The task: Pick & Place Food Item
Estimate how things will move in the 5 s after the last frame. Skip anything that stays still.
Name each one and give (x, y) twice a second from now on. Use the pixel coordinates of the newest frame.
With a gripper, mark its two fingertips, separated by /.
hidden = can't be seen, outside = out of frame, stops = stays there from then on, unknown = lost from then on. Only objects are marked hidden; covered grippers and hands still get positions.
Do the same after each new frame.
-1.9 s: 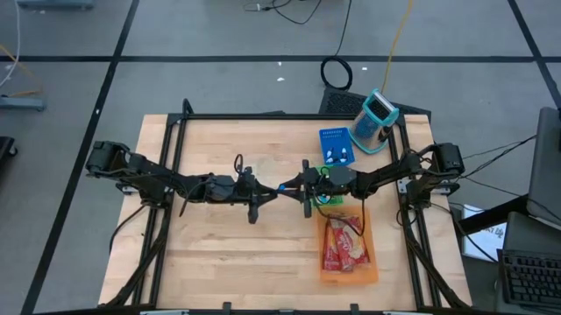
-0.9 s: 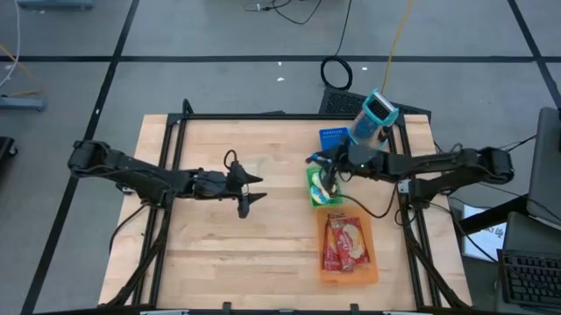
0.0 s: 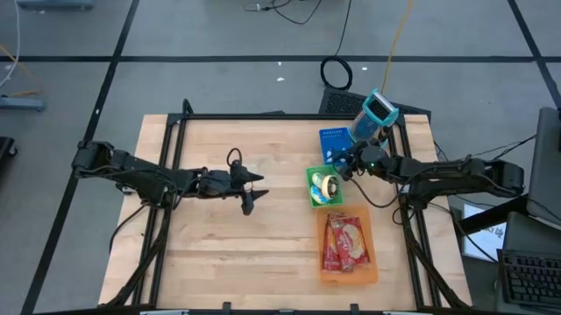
black and white marker: hidden hidden hidden hidden hidden hidden hidden (273, 186) (280, 200) (283, 205) (284, 206)
robot's left gripper: (264, 178)/(269, 191) (264, 178)/(269, 190) (248, 176)/(256, 186) (231, 169)/(242, 174) (232, 170)/(243, 175) (234, 170)/(240, 173) (238, 169)/(241, 171) (264, 181)/(266, 184) (280, 204)/(280, 207) (285, 207)/(285, 210) (284, 207)/(285, 210)
robot's right gripper: (342, 152)/(345, 150) (339, 149)/(343, 146) (336, 146)/(340, 143) (336, 146)/(340, 143) (335, 148)/(338, 144) (335, 148)/(338, 144) (333, 149)/(337, 146) (324, 157)/(326, 153) (317, 194)/(316, 186) (287, 212)/(284, 196) (282, 212)/(280, 203)

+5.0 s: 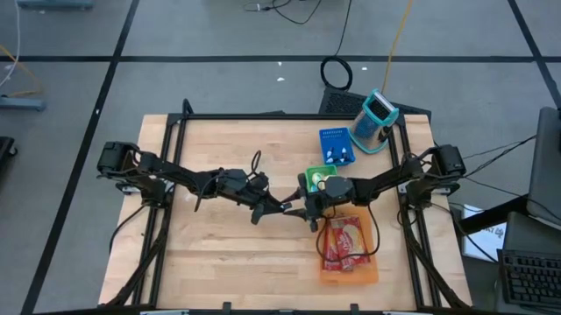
black and white marker: (284, 206) (284, 206) (281, 199) (303, 182) (325, 166) (338, 156) stops
robot's left gripper: (284, 207)/(285, 210) (284, 207)/(284, 210) (282, 194)/(281, 201) (279, 176)/(279, 184) (254, 165)/(254, 176) (242, 162)/(243, 171) (242, 162)/(242, 170) (241, 164)/(241, 173) (224, 160)/(225, 169) (223, 166)/(225, 175) (218, 165)/(220, 175)
robot's right gripper: (282, 212)/(280, 203) (282, 210)/(281, 205) (281, 205)/(281, 201) (292, 194)/(291, 190) (328, 157)/(330, 154) (340, 151)/(344, 148) (339, 143)/(346, 138) (338, 144)/(344, 139) (341, 155)/(344, 148) (350, 158)/(352, 150) (358, 164)/(359, 155)

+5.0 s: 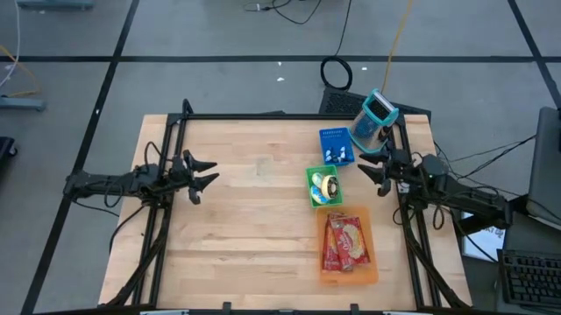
robot's right gripper: (358, 164)/(359, 155) (357, 166)/(359, 157) (353, 175)/(353, 166) (351, 179)/(351, 170) stops

